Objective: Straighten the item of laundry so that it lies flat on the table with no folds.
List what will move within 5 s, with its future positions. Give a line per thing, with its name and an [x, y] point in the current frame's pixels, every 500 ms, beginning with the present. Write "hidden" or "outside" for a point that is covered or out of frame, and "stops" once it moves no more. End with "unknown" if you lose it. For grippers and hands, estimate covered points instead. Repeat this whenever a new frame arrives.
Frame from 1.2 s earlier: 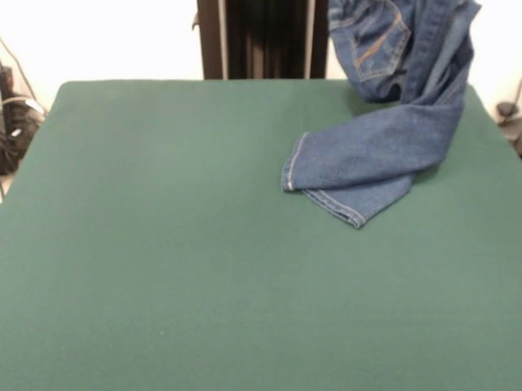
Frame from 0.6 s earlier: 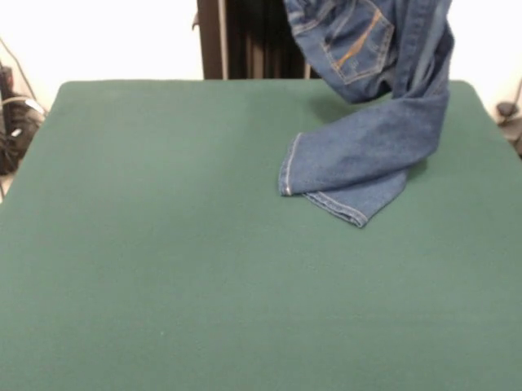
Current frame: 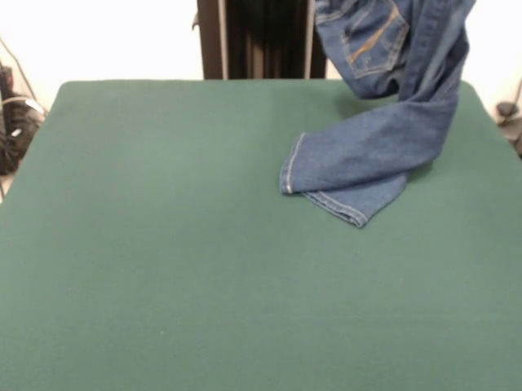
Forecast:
blue denim jeans: [390, 95] [412, 80] [448, 60] [486, 48] [501, 40] [509, 77] hidden hidden hidden hidden [494, 101]

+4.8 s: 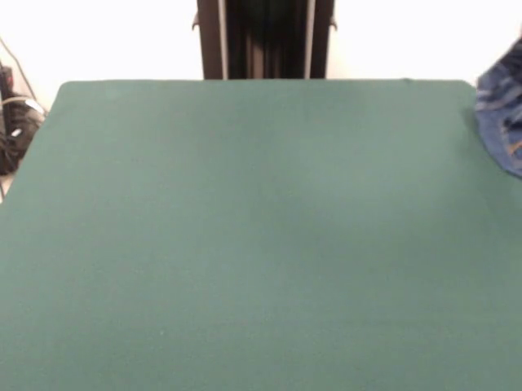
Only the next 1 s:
blue denim jeans: [504, 112] [478, 85] [434, 86]

